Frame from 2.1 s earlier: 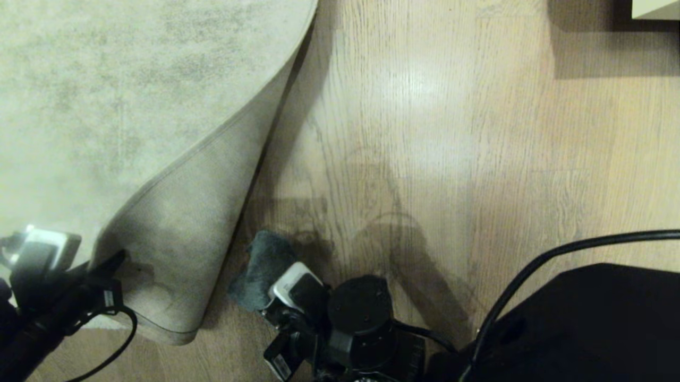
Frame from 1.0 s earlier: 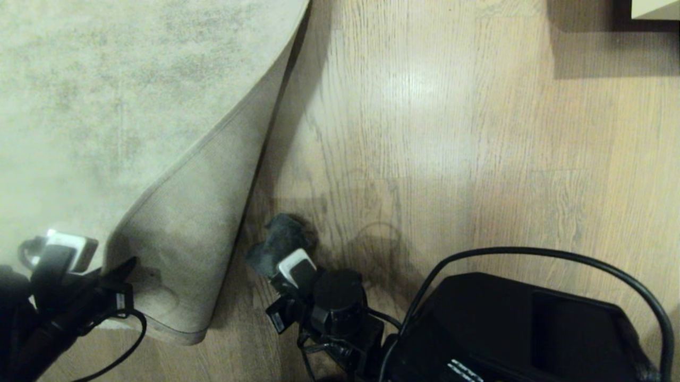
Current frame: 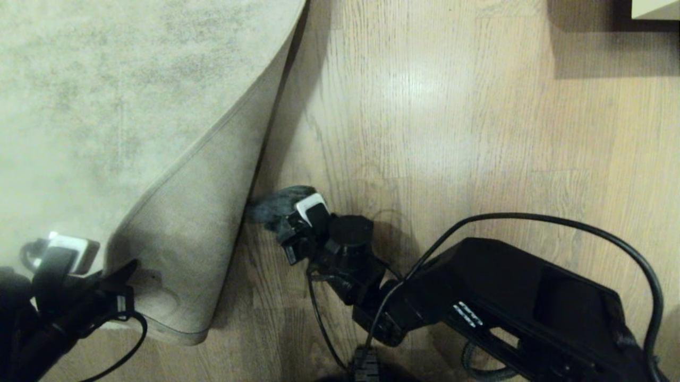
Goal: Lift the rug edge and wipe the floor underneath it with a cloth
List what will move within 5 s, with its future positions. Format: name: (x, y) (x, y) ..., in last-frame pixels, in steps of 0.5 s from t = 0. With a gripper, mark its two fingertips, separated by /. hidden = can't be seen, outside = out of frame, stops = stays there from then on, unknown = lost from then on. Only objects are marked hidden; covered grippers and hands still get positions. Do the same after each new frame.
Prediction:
dark grey cloth: (283, 209) (285, 190) (288, 172) (277, 222) (268, 256) (265, 263) (268, 258) (281, 237) (294, 200) (311, 165) (307, 173)
robot's right gripper: (289, 212)/(291, 211) (294, 179)/(296, 178) (280, 189)/(281, 188) (258, 253)/(260, 252) (258, 286)/(260, 284) (258, 290)/(259, 288) (259, 284)/(261, 282) (273, 262)/(275, 261) (290, 214)/(292, 213) (324, 165)/(325, 164) (312, 172)/(314, 171)

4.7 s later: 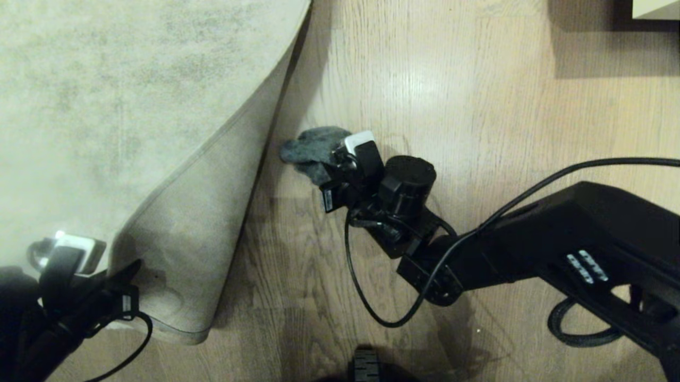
dark grey cloth: (318, 154) (302, 183) (279, 241) (273, 259) (287, 241) (289, 222) (291, 203) (295, 178) (290, 178) (283, 204) (276, 239)
robot's right gripper: (326, 159)/(328, 158) (300, 196)/(302, 194) (275, 279)/(277, 277) (266, 292)/(268, 291) (281, 263)/(283, 261) (295, 229)/(297, 228) (302, 197)/(303, 197) (303, 172)/(305, 171) (289, 180)/(291, 179) (265, 242)/(267, 240) (265, 271)/(267, 269)

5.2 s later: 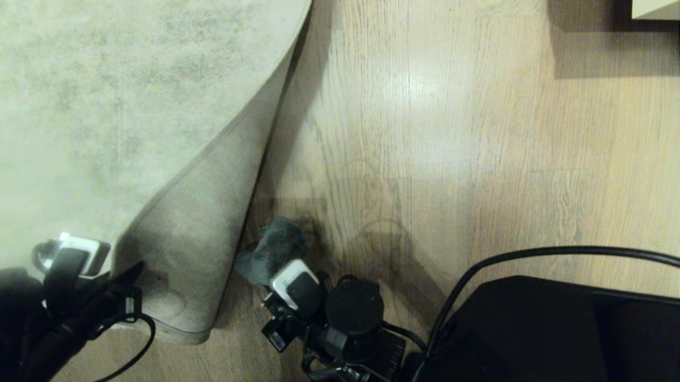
dark grey cloth: (273, 253) (275, 264) (278, 270) (279, 267) (282, 258) (287, 248) (289, 236) (287, 217) (276, 222) (257, 253) (260, 273)
robot's right gripper: (266, 277)/(268, 275) (268, 289)/(269, 287) (271, 294)/(273, 293) (273, 290)/(275, 289) (273, 280)/(275, 278) (284, 260)/(285, 259) (301, 236)/(302, 235) (296, 210)/(297, 209) (265, 243)/(267, 242) (248, 280)/(250, 278) (251, 299)/(253, 298)

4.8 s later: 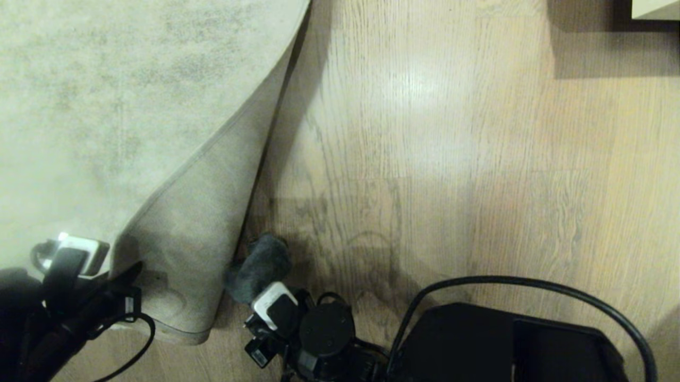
dark grey cloth: (259, 270) (263, 272) (272, 252) (271, 235) (276, 208) (265, 220) (254, 252) (254, 268) (257, 279) (275, 259) (277, 246)
robot's right gripper: (250, 295)/(252, 293) (253, 296)/(255, 294) (267, 266)/(268, 265) (276, 228)/(278, 227) (272, 206)/(274, 205) (249, 232)/(251, 231) (234, 292)/(237, 290) (239, 315)/(241, 313) (245, 302)/(247, 300) (270, 277)/(271, 276) (287, 239)/(289, 238)

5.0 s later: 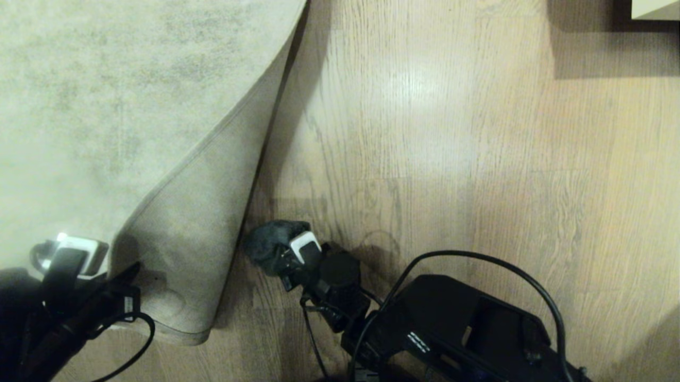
dark grey cloth: (277, 246) (285, 210) (288, 186) (263, 243) (248, 284) (262, 281) (276, 274) (280, 260) (279, 236) (279, 244) (278, 252)
robot's right gripper: (287, 239)/(289, 238) (289, 205)/(291, 204) (288, 189)/(290, 188) (250, 270)/(252, 269) (237, 316)/(239, 314) (247, 313)/(249, 311) (269, 296)/(271, 295) (279, 265)/(281, 264) (285, 230)/(286, 229) (288, 214)/(290, 213) (280, 252)/(282, 251)

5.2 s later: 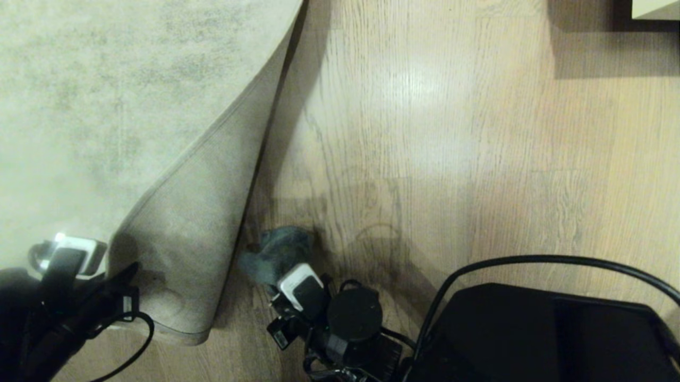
dark grey cloth: (277, 256) (275, 275) (274, 286) (273, 285) (276, 270) (279, 254) (287, 226) (295, 198) (302, 191) (295, 223) (283, 249)
robot's right gripper: (272, 277)/(274, 276) (269, 298)/(271, 297) (268, 308)/(270, 306) (268, 310)/(270, 309) (265, 293)/(267, 292) (281, 258)/(283, 257) (299, 221)/(301, 220) (303, 193)/(304, 192) (308, 191)/(309, 190) (286, 247)/(288, 246) (278, 287)/(280, 285)

